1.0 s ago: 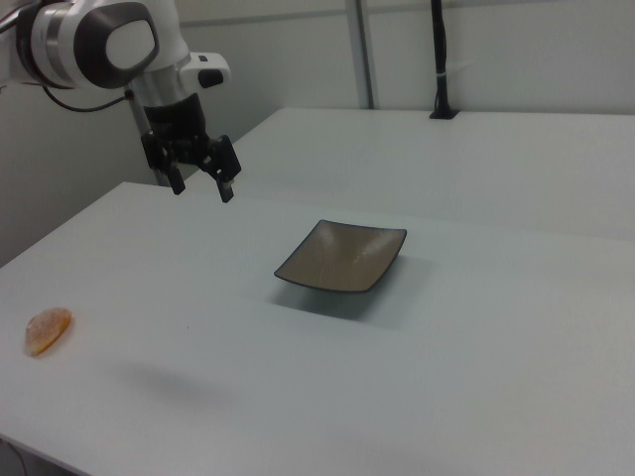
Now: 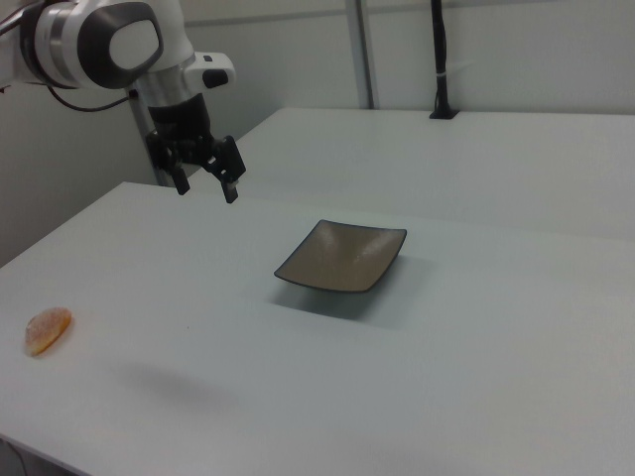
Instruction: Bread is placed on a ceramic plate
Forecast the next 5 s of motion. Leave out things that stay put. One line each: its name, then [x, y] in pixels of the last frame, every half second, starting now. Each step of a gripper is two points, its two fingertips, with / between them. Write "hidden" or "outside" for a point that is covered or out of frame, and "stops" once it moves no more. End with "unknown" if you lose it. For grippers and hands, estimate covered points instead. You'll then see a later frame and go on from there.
oval bread roll: [48, 330] [48, 330] [48, 330] [48, 330] [48, 330] [48, 330] [48, 330] [48, 330] [50, 314] [53, 297] [78, 277]
gripper: [233, 200]/[189, 193] [226, 204]/[182, 198] [163, 207]/[118, 204] [78, 222]/[37, 219] [55, 259]/[18, 255] [58, 290]/[22, 286] [54, 318]/[18, 314] [63, 334]/[28, 329] [57, 337]/[38, 335] [56, 322]/[47, 321] [66, 274]/[58, 272]

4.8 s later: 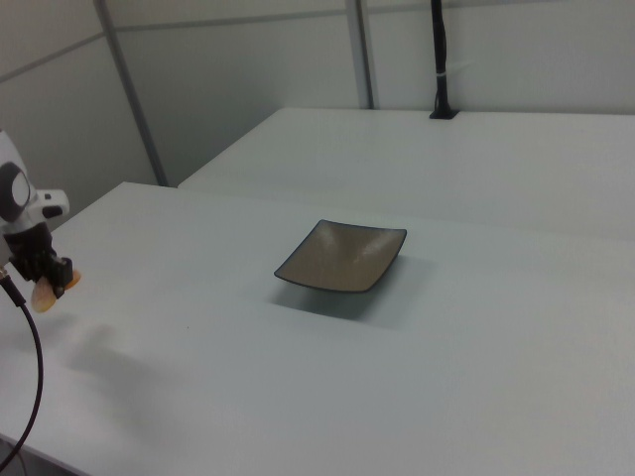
oval bread roll: [55, 289] [104, 266] [153, 243] [202, 220] [249, 230] [296, 241] [343, 251] [344, 254] stops
gripper: [60, 300]/[52, 299] [78, 249]/[69, 247] [145, 232]/[135, 230] [213, 233]/[202, 231] [287, 232]/[276, 232] [339, 239]/[326, 240] [356, 252]/[341, 253] [365, 257]/[334, 258] [361, 238]/[321, 241] [338, 196]/[297, 192] [280, 175]/[243, 158]

